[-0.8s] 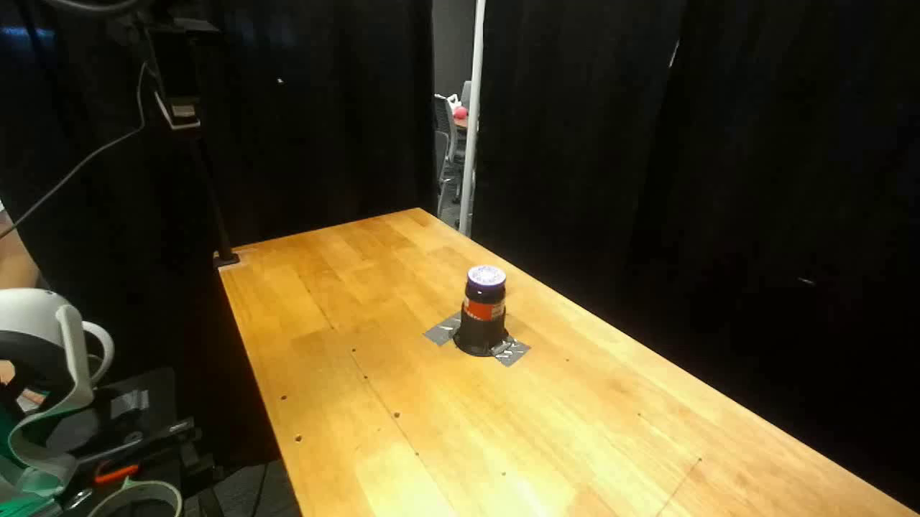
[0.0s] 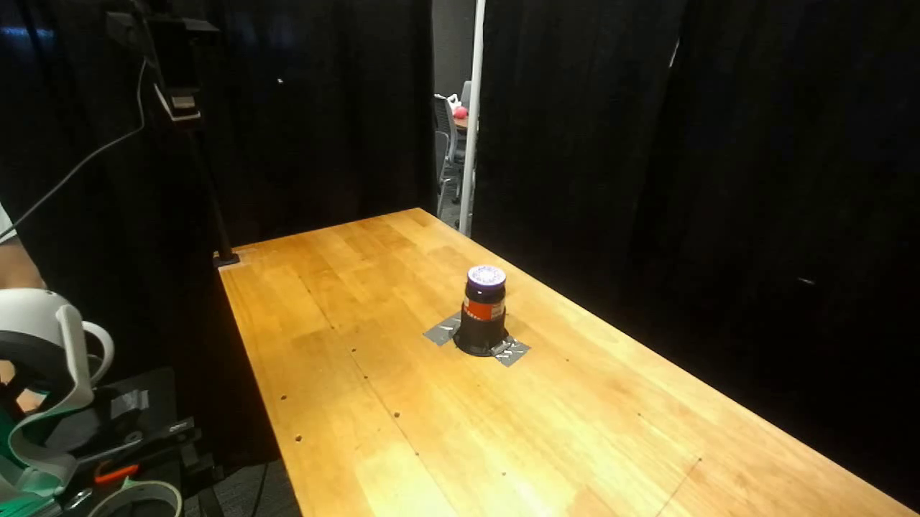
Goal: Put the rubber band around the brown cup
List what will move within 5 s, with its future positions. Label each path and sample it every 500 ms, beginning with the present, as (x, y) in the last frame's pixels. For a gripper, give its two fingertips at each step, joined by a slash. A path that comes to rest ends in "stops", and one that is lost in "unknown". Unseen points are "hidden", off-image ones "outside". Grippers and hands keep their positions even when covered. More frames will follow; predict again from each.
rubber band: (178, 113) (268, 127) (349, 151) (417, 192) (472, 229) (492, 253) (498, 275) (494, 288) (498, 292) (499, 293) (483, 289)
gripper: (194, 127)/(178, 100) (245, 127)/(224, 116) (389, 164)/(358, 159) (461, 211)/(429, 200) (494, 239)/(464, 225) (515, 261)/(487, 244) (512, 289)/(487, 268) (503, 301)/(482, 276) (510, 301)/(491, 275) (513, 306)/(495, 280) (489, 300)/(472, 271)

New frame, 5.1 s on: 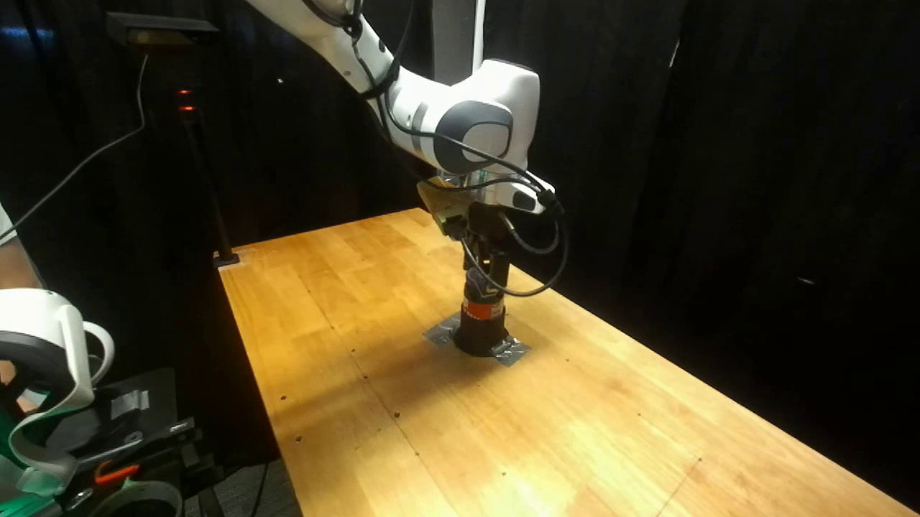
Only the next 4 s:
rubber band: (479, 287) (456, 295) (445, 297) (450, 283) (474, 287) (480, 286) stops
gripper: (486, 299)/(468, 270) (461, 312)/(446, 280) (448, 314)/(433, 289) (449, 298)/(444, 291) (468, 286)/(467, 286) (454, 277)/(454, 276) (450, 273)/(450, 273) (447, 281)/(447, 281) (446, 268)/(446, 268)

